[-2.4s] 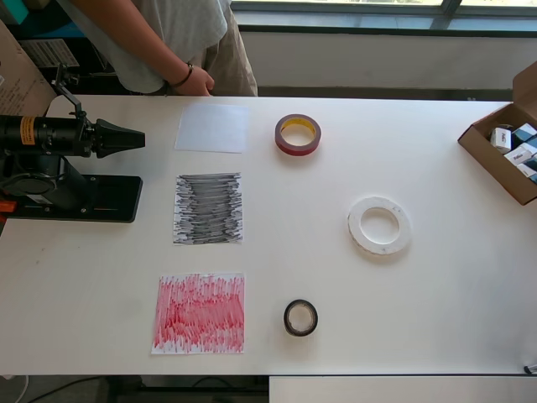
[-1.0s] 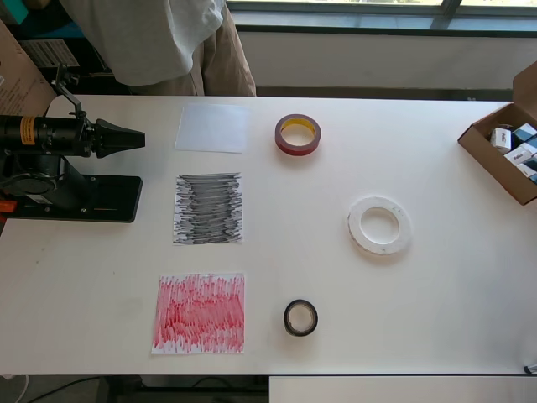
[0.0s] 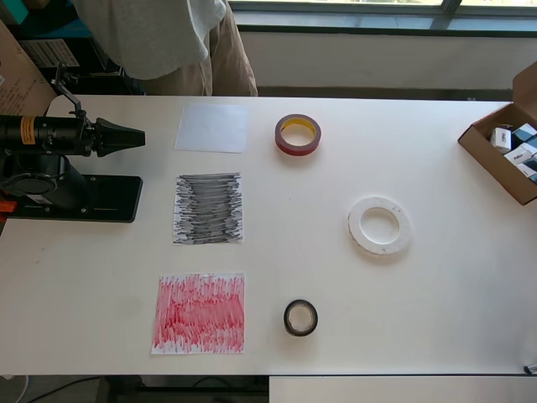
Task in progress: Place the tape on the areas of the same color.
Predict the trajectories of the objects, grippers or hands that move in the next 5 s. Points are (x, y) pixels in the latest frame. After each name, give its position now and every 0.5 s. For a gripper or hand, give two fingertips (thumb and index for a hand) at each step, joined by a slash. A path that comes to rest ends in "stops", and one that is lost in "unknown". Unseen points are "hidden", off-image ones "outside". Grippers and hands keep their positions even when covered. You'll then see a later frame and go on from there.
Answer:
hand on the right: outside outside outside outside outside outside outside outside outside (416, 55)/(416, 63) (436, 38)/(438, 48)
robot's right gripper: (144, 136)/(144, 136) (132, 113)/(132, 113) (142, 57)/(142, 57) outside outside (263, 43)/(263, 43) (267, 88)/(267, 88) (275, 114)/(275, 115) (285, 132)/(285, 132) (289, 151)/(289, 151) (310, 137)/(311, 139)

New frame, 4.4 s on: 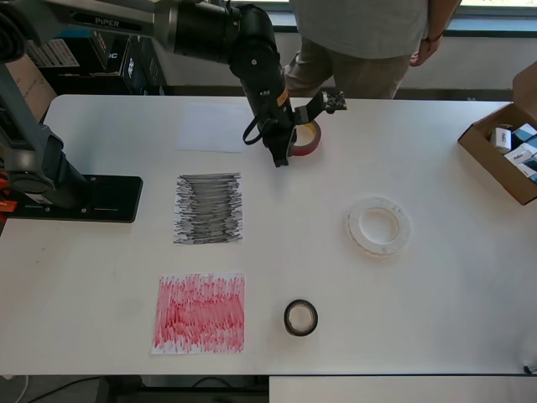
red tape roll: (298, 135) (298, 135) (298, 135) (298, 135) (298, 135) (299, 136) (300, 141) (285, 163) (242, 192) (203, 237) (188, 270)
hand on the right: (412, 58)/(411, 65) (432, 41)/(434, 51) (452, 25)/(457, 36) (468, 12)/(475, 23) (478, 8)/(486, 18) (484, 10)/(491, 20) (491, 18)/(497, 30) (491, 13)/(497, 23) (489, 9)/(495, 19) (489, 9)/(496, 20) (494, 16)/(500, 28)
robot's right gripper: (286, 150)/(286, 150) (308, 142)/(308, 143) (304, 135)/(306, 143) (300, 140)/(303, 151) (298, 140)/(301, 150) (298, 149)/(300, 156) (303, 158)/(303, 162) (291, 176)/(292, 181) (235, 213)/(235, 218) (198, 258)/(197, 264) (176, 297)/(174, 304)

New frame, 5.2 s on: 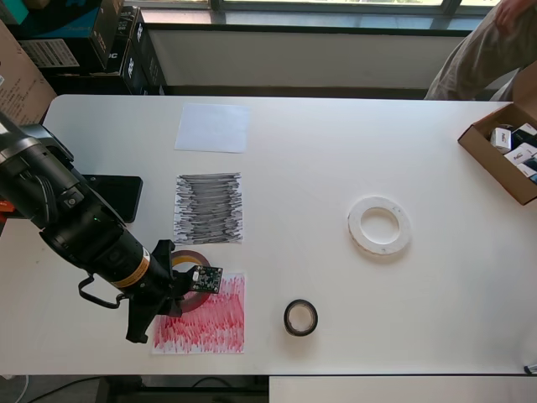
red tape roll: (184, 281) (188, 310) (209, 325) (207, 320) (205, 315) stops
hand on the left: outside outside outside outside outside outside outside outside (426, 18)/(422, 26) (385, 12)/(379, 18) (372, 18)/(366, 26)
hand on the right: (496, 20)/(502, 33) (502, 25)/(507, 38) (498, 25)/(503, 38) (490, 30)/(495, 43) (483, 35)/(488, 47) (465, 44)/(470, 58) (425, 65)/(430, 79) (423, 65)/(424, 78) (429, 57)/(423, 68) (416, 82)/(408, 96) (395, 114)/(388, 129)
robot's right gripper: (180, 303)/(179, 309) (186, 333)/(185, 339) (204, 351)/(202, 357) (199, 332)/(197, 338) (200, 332)/(198, 338) (201, 332)/(199, 339) (204, 327)/(200, 347) (244, 275)/(241, 298) (316, 169)/(316, 192) (389, 217)/(391, 239) (383, 246)/(383, 267)

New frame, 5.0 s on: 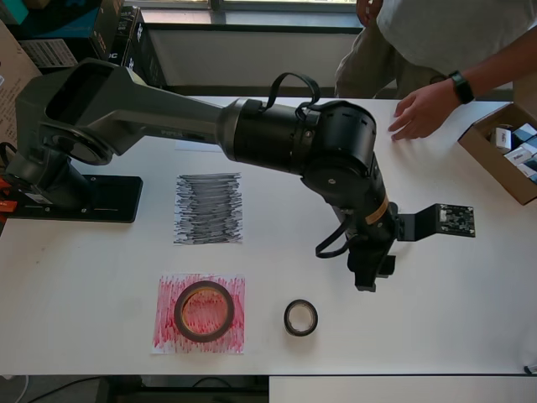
hand on the right: (395, 114)/(388, 129) (386, 147)/(378, 168) (396, 114)/(391, 129) (406, 81)/(404, 91) (411, 80)/(409, 91) (408, 80)/(407, 91) (409, 81)/(408, 92) (409, 81)/(408, 92) (409, 81)/(407, 92) (409, 81)/(407, 92) (415, 79)/(412, 91)
robot's right gripper: (383, 246)/(383, 267) (332, 266)/(330, 286) (300, 271)/(298, 289) (301, 280)/(298, 299) (313, 298)/(311, 318) (313, 301)/(310, 320) (312, 297)/(310, 315) (311, 297)/(309, 315) (310, 304)/(310, 308) (310, 304)/(310, 308) (308, 298)/(307, 302)

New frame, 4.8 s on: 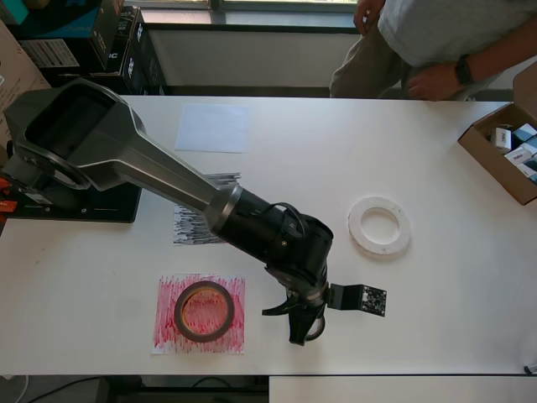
black tape roll: (307, 322) (295, 289) (273, 217) (240, 198) (223, 200) (215, 202) stops
hand on the left: (368, 25)/(363, 34) (383, 18)/(378, 27) (402, 4)/(399, 12) outside (373, 16)/(368, 23) (369, 19)/(364, 26) (366, 23)/(361, 31) stops
hand on the right: (409, 81)/(408, 92) (424, 77)/(419, 90) (470, 69)/(468, 82) (477, 60)/(475, 73) (432, 66)/(431, 78) (414, 74)/(413, 85) (413, 78)/(412, 89) (414, 78)/(413, 89) (415, 78)/(414, 89) (414, 81)/(412, 93) (407, 97)/(405, 113)
robot's right gripper: (312, 302)/(311, 306) (298, 268)/(298, 272) (271, 198)/(272, 201) (235, 181)/(236, 183) (211, 185)/(212, 187) (206, 189)/(207, 190) (207, 189)/(209, 191) (203, 187)/(207, 190) (209, 179)/(213, 182) (215, 155)/(218, 159) (255, 131)/(258, 137)

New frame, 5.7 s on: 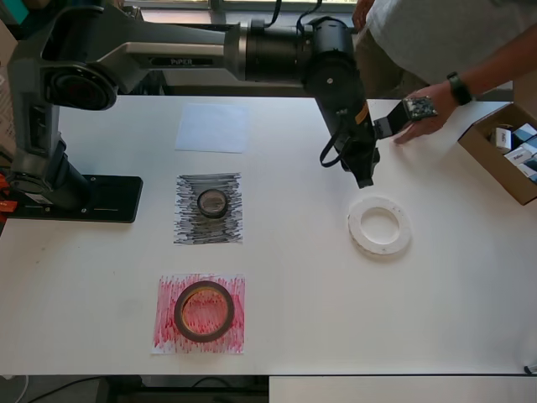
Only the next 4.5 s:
white tape roll: (379, 225) (372, 225) (347, 212) (325, 193) (302, 174) (302, 174) (302, 174) (304, 182) (309, 201) (311, 212)
hand on the left: (364, 23)/(358, 31) (368, 15)/(362, 22) (368, 15)/(363, 22) (370, 14)/(365, 21) (371, 13)/(367, 20) (369, 16)/(364, 23) (366, 19)/(361, 27) (366, 19)/(361, 27) (370, 15)/(365, 21) (372, 12)/(368, 18)
hand on the right: (397, 119)/(394, 141) (377, 165)/(392, 208) (368, 163)/(357, 186) (361, 128)/(352, 145) (354, 93)/(348, 104) (370, 87)/(365, 98) (385, 82)/(382, 91) (383, 95)/(379, 110) (356, 136)/(348, 167) (340, 161)/(330, 201)
robot's right gripper: (364, 163)/(367, 169) (383, 196)/(383, 203) (368, 215)/(367, 222) (364, 218)/(364, 224) (351, 217)/(350, 223) (332, 182)/(331, 189) (285, 144)/(285, 150) (289, 125)/(289, 131) (289, 142)/(289, 148) (291, 167)/(290, 176)

